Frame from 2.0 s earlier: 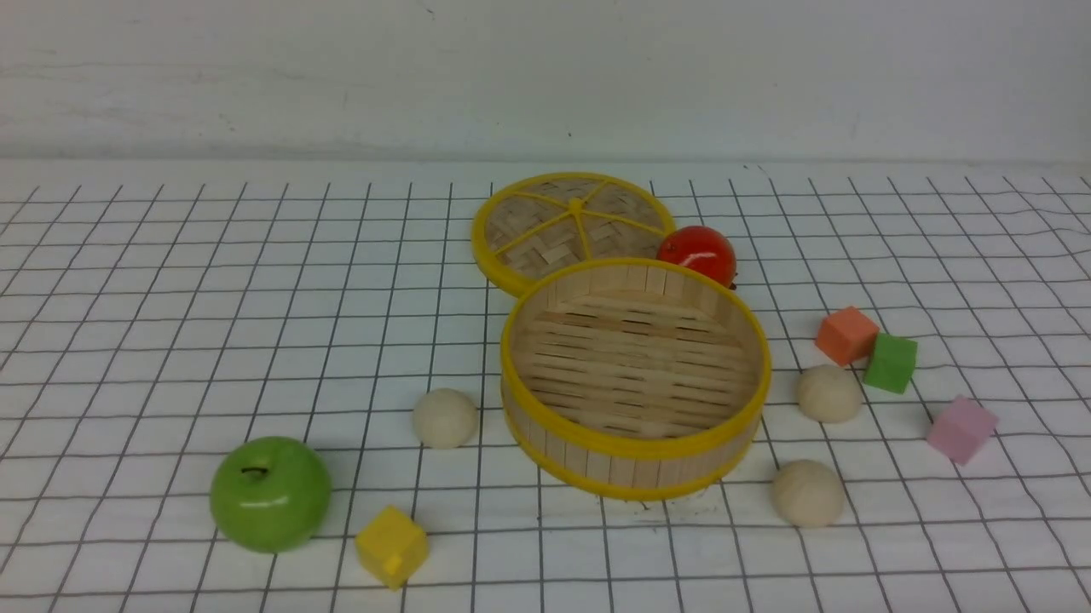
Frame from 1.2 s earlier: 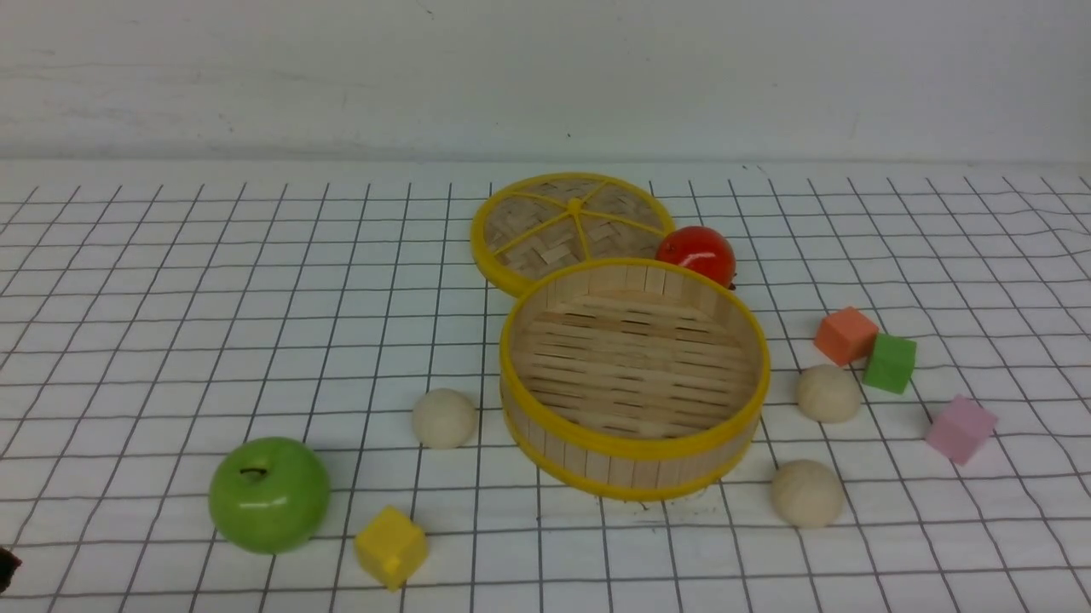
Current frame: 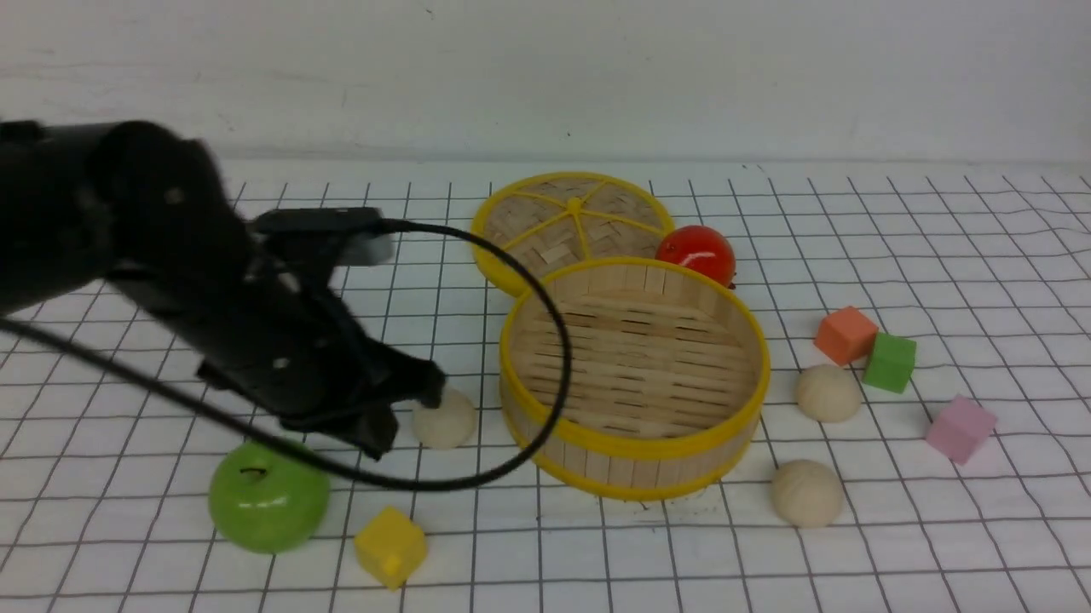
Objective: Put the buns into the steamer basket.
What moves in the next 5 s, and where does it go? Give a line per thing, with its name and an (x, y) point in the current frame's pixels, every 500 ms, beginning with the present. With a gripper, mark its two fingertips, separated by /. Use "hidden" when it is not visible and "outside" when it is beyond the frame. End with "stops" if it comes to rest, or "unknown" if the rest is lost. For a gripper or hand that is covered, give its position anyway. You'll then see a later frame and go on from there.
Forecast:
cream round bun: (445, 417) (445, 417) (445, 417) (441, 403) (528, 372) (588, 369) stops
robot's left gripper: (385, 434)/(385, 434) (451, 389)/(461, 390) (444, 382)/(479, 390) (457, 395)/(460, 395) (586, 285)/(586, 285) (586, 341)/(624, 354) (554, 158)/(557, 159) (384, 401)/(384, 401) (249, 508)/(249, 508) stops
robot's right gripper: outside outside outside outside outside outside outside outside (1037, 549)/(1044, 550) (834, 471)/(839, 470) (788, 462)/(827, 456)

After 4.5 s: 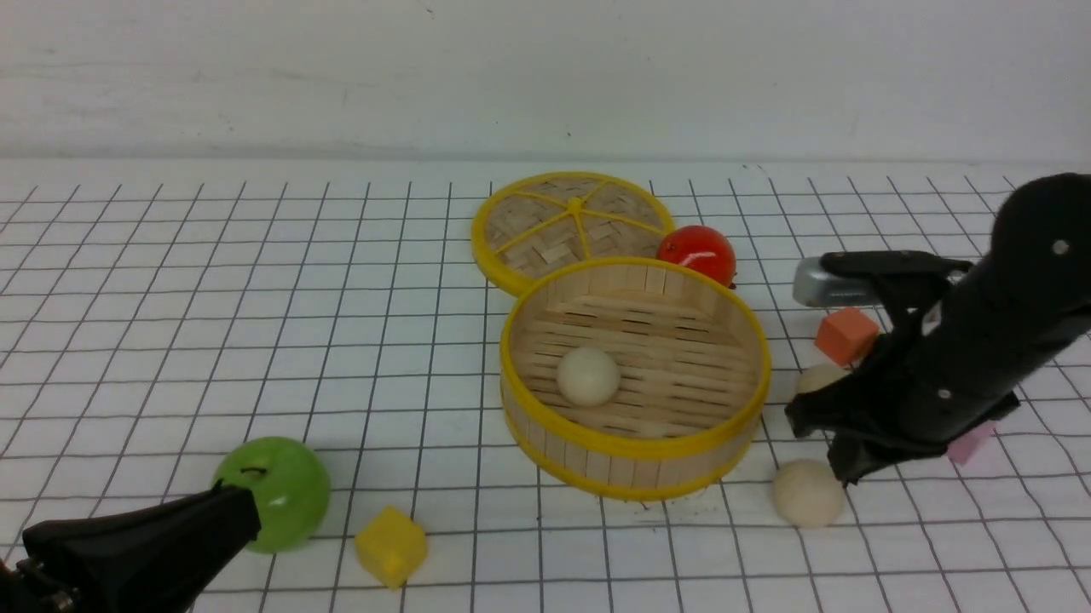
cream round bun: (806, 492) (806, 492) (767, 454) (728, 415) (697, 385) stops
cream round bun: (829, 393) (829, 393) (829, 393) (829, 393) (829, 393) (829, 393) (829, 393) (822, 391) (722, 356) (642, 328) (637, 325)
robot's right gripper: (834, 471)/(839, 470) (788, 462)/(827, 456) (801, 473)/(813, 471) (771, 347)/(774, 346) (677, 363)/(713, 362) (812, 317)/(860, 318) (806, 364)/(840, 366) (817, 375)/(829, 376) (710, 262)/(713, 262) (624, 304)/(667, 300) (725, 272)/(756, 268)

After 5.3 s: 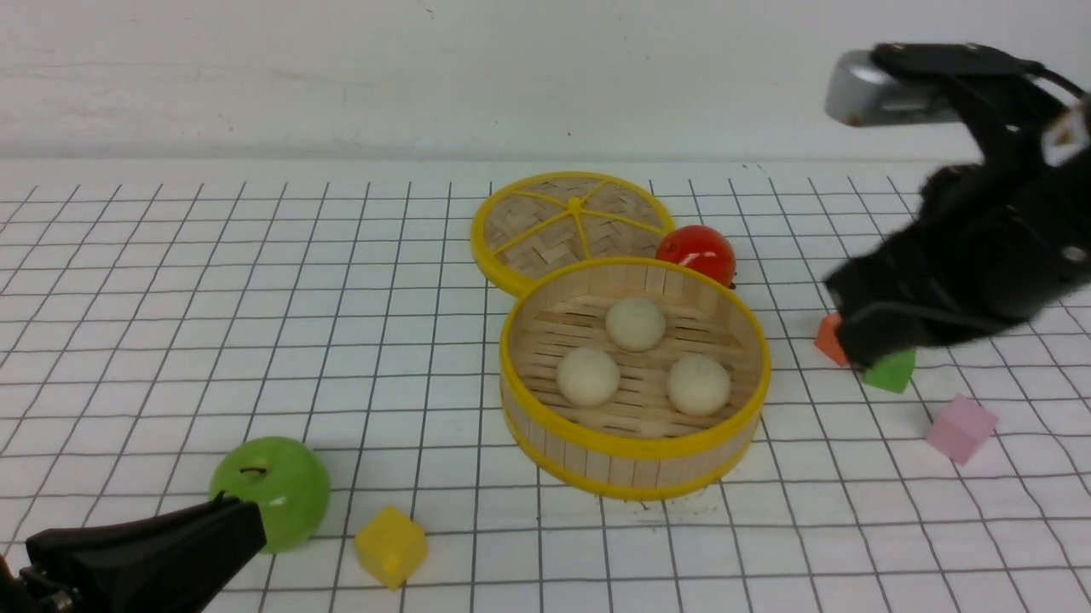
robot's left gripper: (247, 517)/(256, 520) (246, 517)/(257, 522) (248, 523)/(260, 528) (248, 525)/(262, 531) (247, 525)/(262, 532) (69, 475)/(74, 476) outside stops
robot's right gripper: (844, 341)/(844, 341) (947, 409)/(949, 409) outside outside outside outside stops

